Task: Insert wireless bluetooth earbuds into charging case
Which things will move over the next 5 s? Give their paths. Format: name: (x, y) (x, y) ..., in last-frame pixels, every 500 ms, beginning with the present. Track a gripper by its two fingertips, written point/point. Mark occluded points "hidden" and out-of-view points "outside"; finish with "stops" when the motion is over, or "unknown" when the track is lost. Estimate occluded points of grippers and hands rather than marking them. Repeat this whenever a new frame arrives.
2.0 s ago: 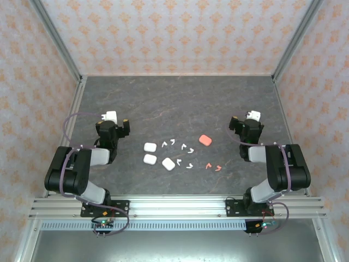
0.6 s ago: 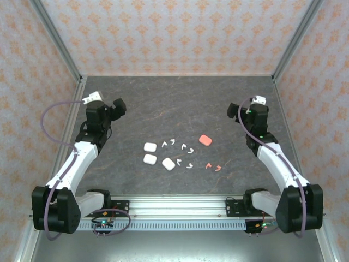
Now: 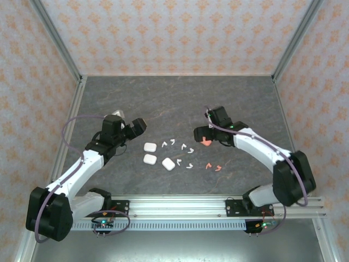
pink charging case: (205, 140) (205, 140) (205, 140) hidden hidden (202, 126) (191, 122) (186, 124) (186, 124) (185, 124) (180, 124)
robot's left gripper: (129, 130)/(143, 123) (125, 128)/(140, 120) (125, 129)/(140, 121) (125, 130)/(140, 122) (125, 130)/(141, 122) (137, 120)/(151, 117) (158, 117)/(169, 120) (176, 124)/(183, 128) (182, 125)/(186, 127) (185, 127)/(187, 128) (177, 123)/(179, 125)
robot's right gripper: (196, 136)/(213, 129) (192, 141)/(206, 134) (195, 143)/(206, 138) (197, 146)/(207, 142) (198, 145)/(205, 143) (198, 133)/(204, 129) (189, 129)/(194, 122) (185, 132)/(188, 124) (185, 132)/(188, 124) (183, 133)/(188, 122) (189, 133)/(202, 116)

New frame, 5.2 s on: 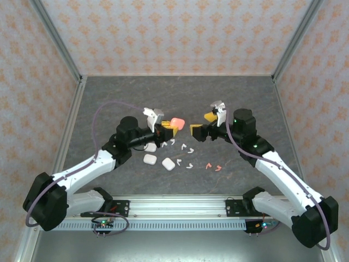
pink charging case: (177, 124) (177, 123) (177, 122) (178, 123) (177, 128) (176, 128) (176, 128) (176, 128) (177, 128) (179, 128) (184, 133)
pink earbud: (208, 166) (208, 166) (208, 166) (208, 166) (208, 166) (208, 166) (208, 166) (208, 166) (207, 161) (204, 152) (196, 127)
robot's left gripper: (176, 125)/(178, 127) (176, 124)/(177, 126) (176, 124)/(177, 126) (177, 127)/(179, 129) (176, 131)/(177, 134) (175, 131)/(176, 134) (175, 131)/(176, 134) (175, 131)/(176, 134) (175, 132)/(176, 135) (178, 131)/(179, 134) (183, 135)/(184, 138)
robot's right gripper: (190, 130)/(202, 115) (181, 131)/(189, 116) (181, 126)/(189, 114) (183, 119)/(192, 107) (198, 122)/(208, 118) (204, 157)/(210, 157) (202, 161)/(208, 160) (203, 164)/(208, 164) (204, 165)/(206, 165) (204, 150)/(206, 149) (196, 125)/(197, 124)

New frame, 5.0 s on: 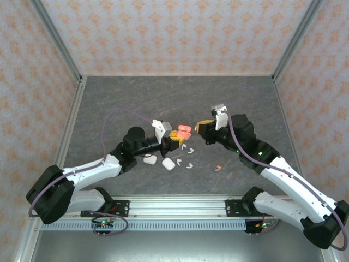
pink charging case: (184, 133) (185, 133) (185, 133) (184, 133) (184, 133) (180, 128) (175, 124) (174, 124) (174, 125) stops
pink earbud: (196, 127) (188, 127) (184, 129) (182, 130) hidden hidden (173, 125) (172, 125) stops
robot's left gripper: (183, 135)/(184, 138) (184, 136)/(186, 139) (184, 136)/(186, 139) (184, 136)/(185, 138) (184, 136)/(185, 138) (181, 132)/(182, 134) (174, 127)/(176, 129) (174, 127)/(175, 130) stops
robot's right gripper: (196, 125)/(198, 124) (187, 125)/(188, 124) (182, 128)/(184, 127) (180, 131)/(182, 129) (178, 132)/(182, 128) (188, 117)/(195, 112) (211, 141)/(218, 142) (217, 166)/(223, 167) (213, 166)/(219, 167) (213, 166)/(217, 167) (212, 165)/(215, 165)

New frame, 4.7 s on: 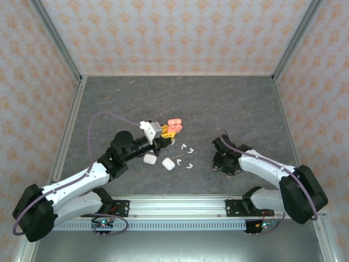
pink earbud: (217, 168) hidden (200, 128) (190, 125) (185, 125) (183, 126) (182, 126) stops
robot's right gripper: (214, 166)/(217, 167) (209, 156)/(212, 156) (198, 124)/(200, 123) (188, 122)/(190, 119) (183, 124)/(185, 121) (183, 124)/(184, 121) (182, 125)/(184, 122) (182, 125)/(183, 123) (181, 130)/(183, 126) (181, 130)/(186, 119) (181, 131)/(190, 117)

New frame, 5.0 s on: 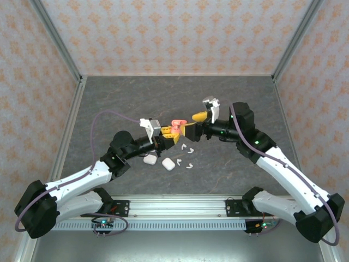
pink charging case: (178, 127) (179, 127) (180, 129) (176, 121) (159, 111) (154, 109) stops
robot's left gripper: (178, 131)/(179, 133) (178, 131)/(179, 133) (179, 131)/(180, 134) (179, 122)/(180, 124) (156, 113)/(158, 113) (154, 110)/(156, 110) (151, 112)/(156, 111) (140, 103)/(149, 102) (117, 116)/(132, 113) (112, 127)/(128, 123) (112, 128)/(129, 124)
robot's right gripper: (181, 131)/(190, 117) (178, 133)/(182, 120) (182, 136)/(185, 122) (192, 124)/(207, 115) (198, 138)/(216, 138) (198, 140)/(215, 141) (197, 141)/(214, 140) (189, 147)/(205, 142) (164, 166)/(175, 155) (164, 171)/(172, 162) (165, 170)/(170, 164)

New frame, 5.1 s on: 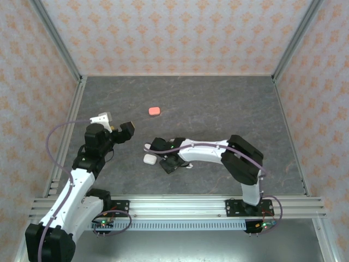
white charging case: hidden hidden hidden hidden hidden (173, 127) (172, 126) (173, 126) (171, 123) (167, 123) (160, 124)
robot's left gripper: (114, 126)/(131, 123) (136, 113)/(147, 117) (161, 120)/(167, 126) (171, 126)/(175, 130) (173, 128)/(176, 131) (174, 129)/(175, 130) (169, 126)/(171, 128) (171, 127)/(172, 129) (169, 125)/(171, 128) (167, 127)/(169, 130) (158, 128)/(159, 131)
robot's right gripper: (167, 169)/(172, 163) (173, 142)/(177, 135) (174, 132)/(177, 125) (173, 133)/(176, 126) (173, 133)/(175, 125) (172, 134)/(176, 124) (184, 138)/(197, 117) (178, 132)/(187, 114) (175, 121)/(184, 108) (182, 115)/(192, 103) (186, 128)/(195, 124)

